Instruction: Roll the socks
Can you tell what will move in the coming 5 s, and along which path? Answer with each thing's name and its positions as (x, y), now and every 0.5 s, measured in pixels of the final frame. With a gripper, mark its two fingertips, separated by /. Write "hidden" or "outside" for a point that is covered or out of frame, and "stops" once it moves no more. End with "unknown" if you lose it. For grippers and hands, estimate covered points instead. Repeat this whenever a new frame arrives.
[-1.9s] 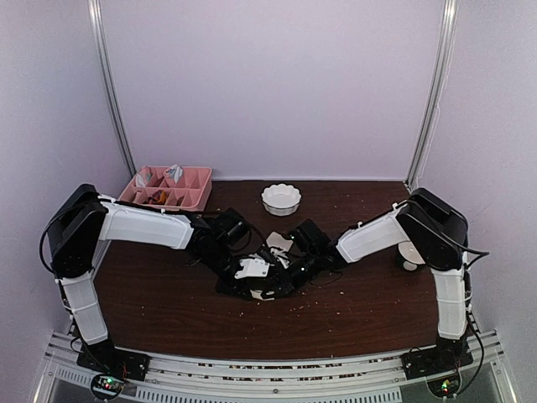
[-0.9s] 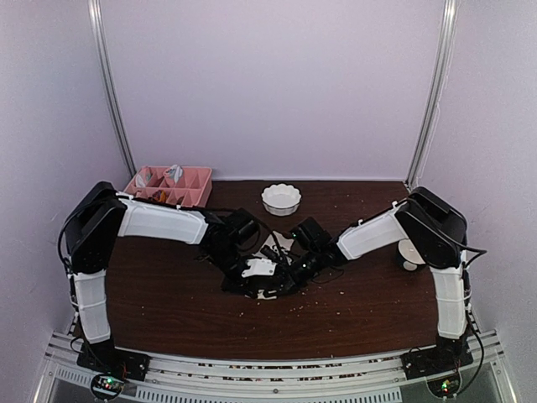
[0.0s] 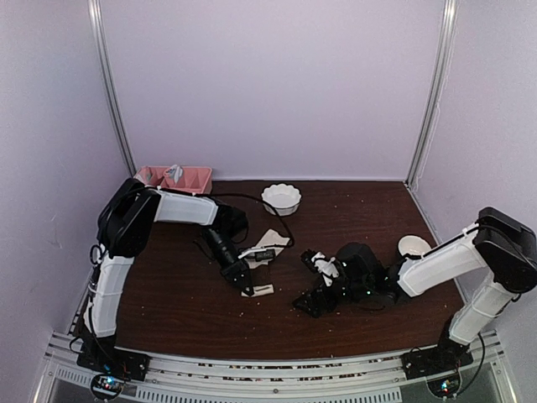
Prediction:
left gripper: (249, 296)/(253, 294) (244, 304)/(248, 302) (244, 304)/(248, 302) (242, 303)/(245, 302) (230, 281)/(235, 278) (234, 294)/(240, 290) (239, 301)/(246, 296) (239, 299)/(246, 295) (239, 302)/(246, 297) (242, 305)/(248, 300) (246, 301)/(251, 298)
right gripper: (293, 303)/(315, 317) (297, 303)/(321, 322) (271, 305)/(282, 316) (267, 306)/(277, 316) (254, 302)/(258, 307) (253, 298)/(257, 302) (253, 296)/(257, 301) (254, 296)/(257, 301) (254, 296)/(258, 301) (255, 296)/(258, 301) (258, 294)/(262, 298)

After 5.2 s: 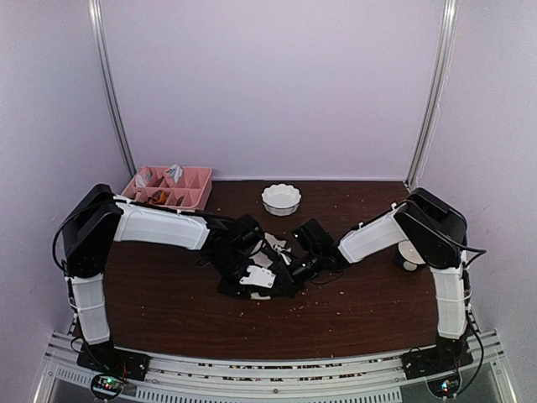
beige and brown sock: (264, 264) (258, 264) (255, 268) (254, 268) (253, 267) (253, 268) (258, 273) (261, 278) (264, 280) stops
left gripper: (248, 299)/(252, 296) (240, 297)/(243, 295) (240, 301)/(244, 299) (240, 299)/(243, 297) (238, 297)/(242, 296) (237, 297)/(241, 295) (244, 276)/(248, 274) (237, 251)/(242, 249) (235, 267)/(240, 264) (239, 309)/(244, 304) (243, 310)/(248, 306)
right gripper: (259, 292)/(263, 296) (284, 286)/(293, 294) (301, 292)/(322, 309) (276, 300)/(298, 315) (259, 302)/(276, 314) (258, 302)/(270, 314) (257, 305)/(263, 311) stops

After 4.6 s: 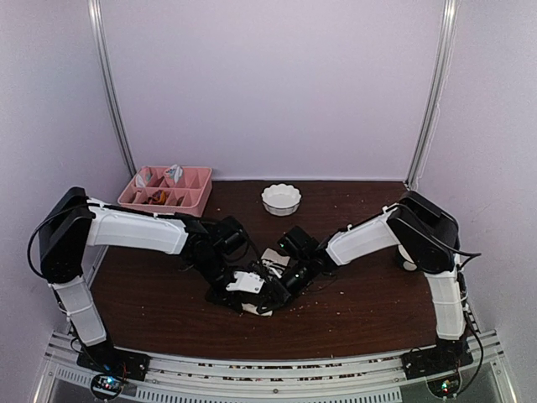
beige and brown sock: (265, 280) (268, 280) (272, 271) (270, 269) (269, 269) (268, 269) (267, 269) stops
left gripper: (239, 313)/(245, 309) (244, 309)/(249, 305) (248, 296)/(252, 293) (246, 296)/(250, 294) (245, 296)/(248, 295) (245, 297)/(248, 296) (244, 298)/(247, 296) (242, 297)/(246, 296) (239, 295)/(243, 293) (230, 271)/(235, 269) (237, 294)/(242, 290)
right gripper: (257, 309)/(260, 313) (258, 308)/(261, 313) (263, 298)/(270, 303) (297, 287)/(308, 302) (304, 285)/(323, 307) (285, 298)/(299, 314) (271, 307)/(281, 318) (269, 304)/(279, 315) (267, 295)/(278, 306) (254, 290)/(259, 295) (253, 288)/(257, 292)

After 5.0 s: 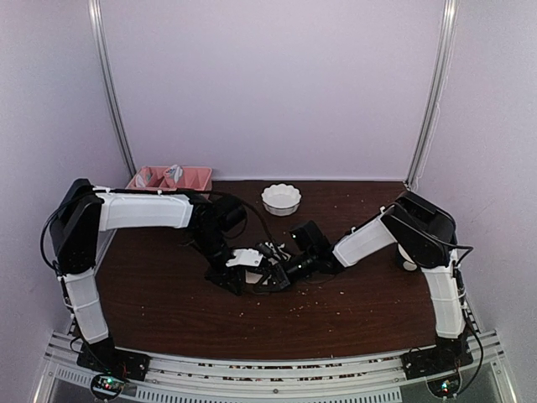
left gripper: (237, 296)/(243, 292) (249, 294)/(254, 290) (249, 292)/(253, 290) (248, 292)/(252, 291) (246, 295)/(249, 294) (244, 297)/(248, 296) (244, 297)/(247, 296) (238, 283)/(242, 280) (222, 262)/(227, 260) (231, 280)/(237, 276) (248, 291)/(253, 287)
right gripper: (253, 288)/(257, 292) (253, 288)/(258, 292) (264, 291)/(270, 296) (274, 296)/(284, 304) (282, 303)/(299, 317) (277, 309)/(295, 322) (265, 307)/(277, 317) (258, 296)/(267, 303) (260, 290)/(266, 294) stops

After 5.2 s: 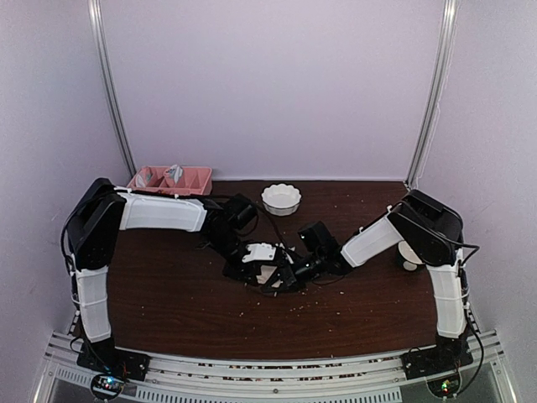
beige and brown sock: (268, 272) (268, 272) (268, 272) (261, 274) (254, 279) (254, 281) (254, 281) (254, 277) (256, 272) (260, 271) (261, 269)
left gripper: (254, 287)/(259, 283) (250, 295)/(256, 291) (252, 290)/(256, 288) (244, 292)/(248, 290) (240, 298)/(244, 296) (241, 300)/(244, 299) (239, 300)/(243, 298) (234, 285)/(239, 282) (231, 275)/(237, 271) (237, 292)/(242, 288) (247, 286)/(251, 283)
right gripper: (260, 288)/(264, 292) (260, 288)/(264, 292) (265, 287)/(270, 292) (291, 281)/(301, 293) (297, 302)/(315, 319) (272, 320)/(289, 333) (261, 312)/(273, 323) (258, 300)/(266, 307) (257, 288)/(262, 293) (261, 285)/(265, 290) (261, 285)/(265, 289)

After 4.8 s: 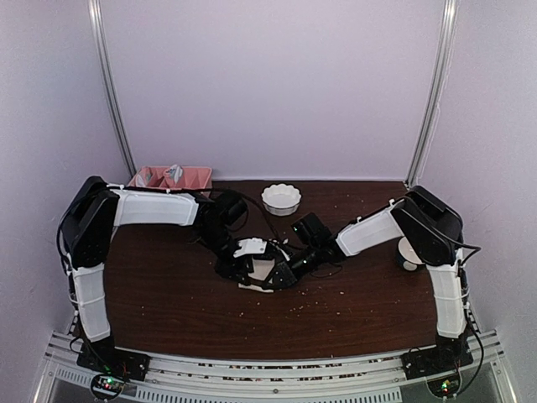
beige and brown sock: (261, 269) (261, 269) (261, 269) (260, 268) (256, 270) (254, 271) (252, 274) stops
left gripper: (247, 285)/(251, 282) (247, 286)/(251, 283) (248, 285)/(251, 282) (247, 284)/(250, 282) (243, 286)/(247, 284) (241, 287)/(245, 285) (238, 287)/(242, 285) (232, 281)/(237, 278) (218, 269)/(225, 267) (229, 285)/(236, 281) (233, 291)/(239, 286)
right gripper: (261, 285)/(265, 289) (261, 285)/(265, 289) (273, 287)/(280, 293) (292, 289)/(311, 302) (299, 273)/(315, 296) (263, 302)/(277, 312) (262, 296)/(272, 305) (259, 292)/(268, 300) (251, 289)/(257, 294) stops

